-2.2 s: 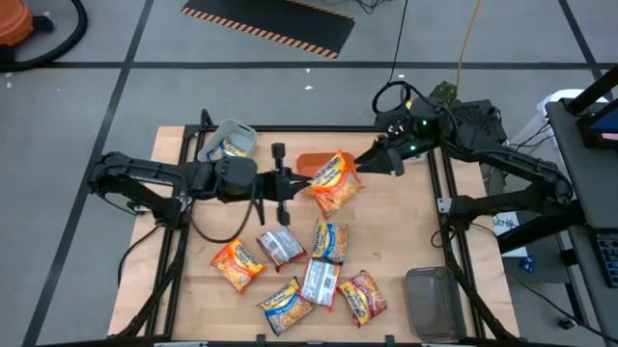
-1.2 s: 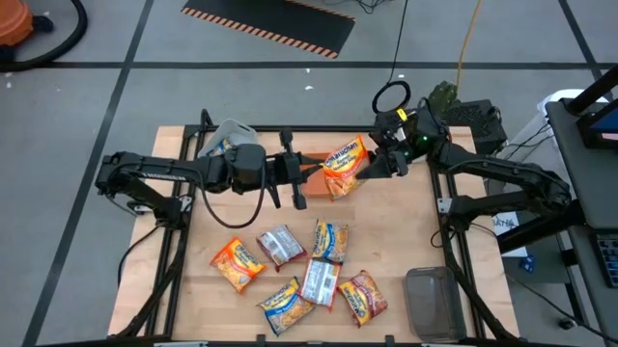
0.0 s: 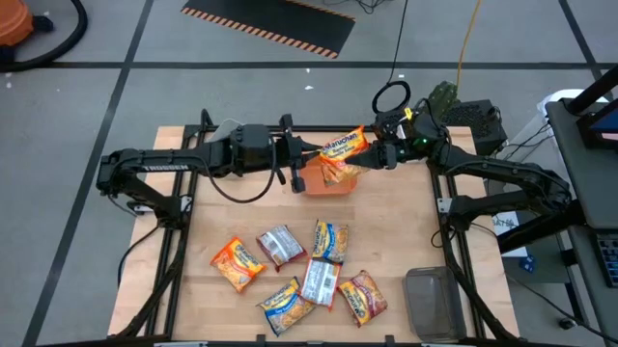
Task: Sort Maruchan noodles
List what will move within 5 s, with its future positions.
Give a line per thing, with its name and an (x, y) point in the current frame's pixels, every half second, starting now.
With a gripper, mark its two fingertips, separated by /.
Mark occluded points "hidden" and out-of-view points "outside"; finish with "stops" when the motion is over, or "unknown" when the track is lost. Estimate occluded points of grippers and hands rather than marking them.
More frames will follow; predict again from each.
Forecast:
orange Maruchan noodle packet: (345, 156) (356, 155) (385, 183) (411, 196) (425, 211) (430, 246) (429, 273) (427, 293) stops
robot's left gripper: (325, 149)/(326, 151) (306, 134)/(311, 146) (281, 149)/(289, 156) (286, 154)/(293, 161) (271, 170)/(278, 178) (262, 194)/(268, 204) (261, 210)/(265, 220) (262, 206)/(267, 216) (270, 190)/(275, 200) (278, 177)/(282, 187) (276, 195)/(280, 205)
robot's right gripper: (346, 160)/(343, 160) (359, 159)/(355, 160) (391, 185)/(386, 186) (414, 199)/(410, 200) (426, 210)/(423, 212) (433, 251)/(434, 249) (438, 287)/(439, 279) (434, 303)/(434, 292) (440, 300)/(438, 286) (438, 290)/(441, 276) (393, 261)/(397, 259)

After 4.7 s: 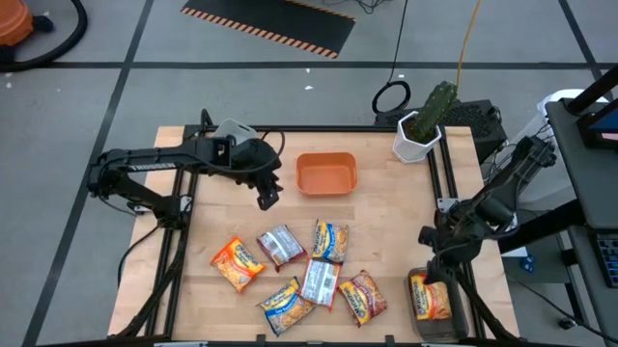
orange Maruchan noodle packet: (238, 264) (238, 264) (238, 264) (238, 264) (238, 262) (240, 258) (246, 254) (252, 250) (266, 241) (282, 231) (295, 221)
robot's left gripper: (278, 181)/(282, 190) (266, 210)/(270, 219) (230, 250)/(235, 260) (208, 263)/(214, 275) (215, 262)/(221, 280) (222, 251)/(227, 269) (227, 254)/(227, 258) (235, 243)/(235, 243) (245, 228)/(245, 228) (266, 215)/(266, 215) (286, 197)/(286, 197)
robot's right gripper: (425, 283)/(430, 273) (378, 258)/(381, 258) (345, 274)/(351, 268) (341, 274)/(347, 267) (342, 274)/(348, 266) (346, 263)/(352, 254) (346, 227)/(351, 219) (337, 208)/(344, 204) (320, 222)/(326, 218) (312, 221)/(320, 217) (312, 210)/(320, 204)

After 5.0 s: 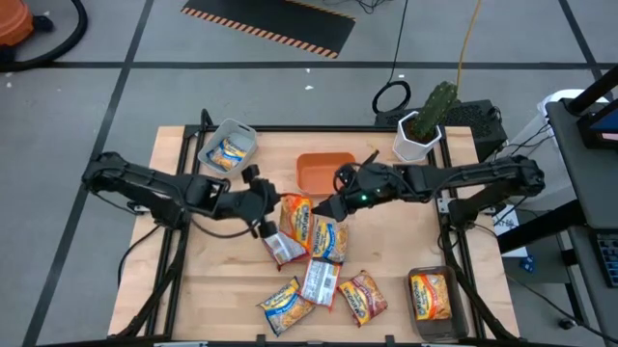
orange Maruchan noodle packet: (295, 221) (297, 201) (300, 194) (301, 200) (303, 206) (304, 205) (305, 191) (306, 184) (307, 189) (309, 197) (318, 204)
robot's left gripper: (286, 197)/(286, 197) (288, 178)/(288, 178) (291, 171)/(291, 171) (292, 176)/(292, 176) (293, 187)/(293, 187) (292, 181)/(292, 181) (290, 167)/(290, 167) (294, 164)/(294, 164) (296, 166)/(296, 167) (297, 179)/(297, 179) (298, 184)/(298, 184)
robot's right gripper: (312, 210)/(320, 204) (315, 192)/(321, 186) (317, 184)/(323, 177) (313, 193)/(322, 185) (311, 204)/(317, 197) (309, 205)/(315, 199) (309, 183)/(315, 176) (309, 177)/(311, 174) (308, 187)/(311, 184) (309, 201)/(312, 199) (312, 202)/(314, 200)

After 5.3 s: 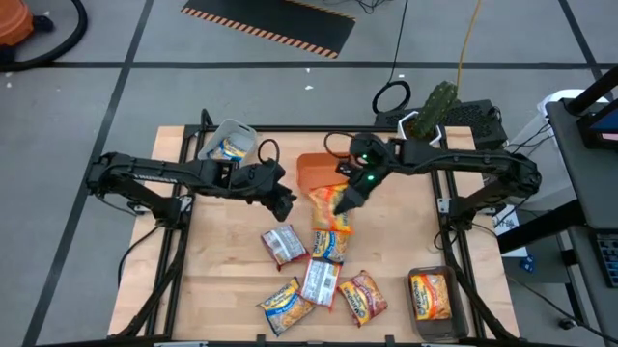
orange Maruchan noodle packet: (330, 208) (399, 217) (423, 229) (427, 250) (428, 272) (434, 291) (434, 297) (434, 302) stops
robot's left gripper: (291, 192)/(296, 198) (283, 184)/(289, 190) (285, 200)/(290, 205) (278, 240)/(282, 247) (264, 254)/(267, 263) (263, 253)/(267, 262) (267, 244)/(271, 253) (273, 221)/(279, 228) (266, 213)/(272, 224) (265, 219)/(267, 233) (263, 224)/(263, 240)
robot's right gripper: (334, 214)/(335, 212) (405, 224)/(404, 220) (430, 233)/(430, 230) (429, 256)/(429, 253) (434, 278)/(436, 274) (442, 298)/(444, 294) (440, 303)/(443, 295) (448, 297)/(451, 289) (455, 286)/(456, 279) (438, 266)/(437, 261) (419, 249)/(418, 247)

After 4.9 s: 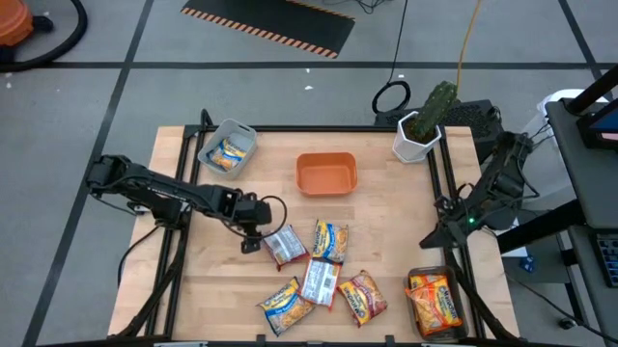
dark red noodle packet with white label: (285, 246) (285, 246) (286, 246) (289, 246) (295, 247) (300, 236) (308, 219) (314, 207) (318, 199) (323, 192) (323, 180)
robot's left gripper: (262, 222)/(263, 238) (263, 226)/(262, 244) (266, 225)/(264, 242) (273, 230)/(270, 243) (277, 237)/(276, 241) (289, 226)/(289, 227) (299, 200)/(299, 200) (306, 175)/(306, 175) (307, 156)/(307, 156) (310, 171)/(310, 171) (310, 167)/(310, 167)
robot's right gripper: (422, 249)/(421, 247) (396, 246)/(394, 245) (364, 238)/(365, 236) (354, 231)/(354, 228) (352, 226)/(353, 224) (361, 199)/(361, 197) (364, 183)/(364, 179) (360, 179)/(360, 174) (341, 173)/(347, 165) (327, 189)/(333, 178) (322, 183)/(329, 174)

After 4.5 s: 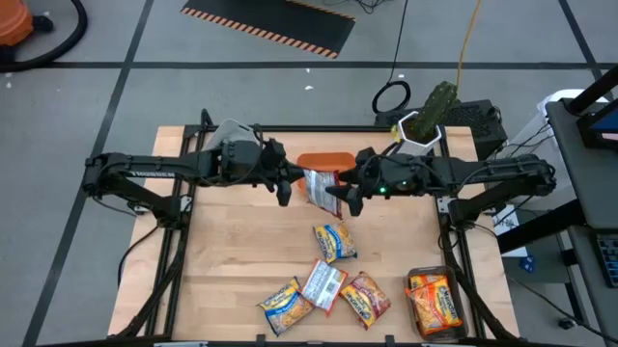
dark red noodle packet with white label: (323, 192) (323, 180) (324, 168) (328, 161) (335, 158) (336, 153) (335, 153) (339, 154) (344, 156) (347, 158) (347, 161)
robot's left gripper: (310, 171)/(310, 171) (310, 167)/(310, 167) (309, 151)/(309, 151) (300, 137)/(304, 142) (279, 160)/(285, 163) (265, 177)/(270, 182) (261, 188)/(266, 193) (261, 201)/(266, 205) (261, 203)/(266, 207) (261, 205)/(267, 208) (261, 209)/(266, 213)
robot's right gripper: (327, 189)/(333, 178) (322, 183)/(329, 174) (325, 165)/(328, 159) (332, 161)/(334, 154) (339, 158)/(342, 151) (334, 149)/(339, 144) (328, 155)/(333, 150) (336, 157)/(341, 151) (341, 155)/(347, 150) stops

